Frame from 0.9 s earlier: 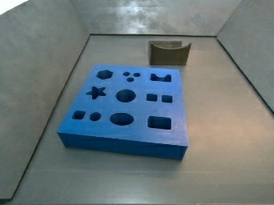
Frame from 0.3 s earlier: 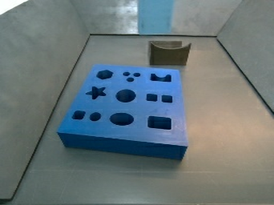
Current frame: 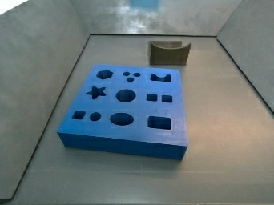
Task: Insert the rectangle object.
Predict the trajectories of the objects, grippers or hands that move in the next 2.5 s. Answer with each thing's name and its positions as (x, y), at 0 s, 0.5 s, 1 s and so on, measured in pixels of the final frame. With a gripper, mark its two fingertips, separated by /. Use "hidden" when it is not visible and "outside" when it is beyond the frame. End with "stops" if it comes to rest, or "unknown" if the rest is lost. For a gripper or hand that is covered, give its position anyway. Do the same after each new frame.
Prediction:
light blue rectangular block: (145, 0) (134, 0) (144, 38) (155, 73) (161, 93) (164, 101)
gripper: outside outside (160, 36)/(134, 33) (172, 76)/(148, 73) (172, 97)/(150, 94) (176, 102)/(153, 100)

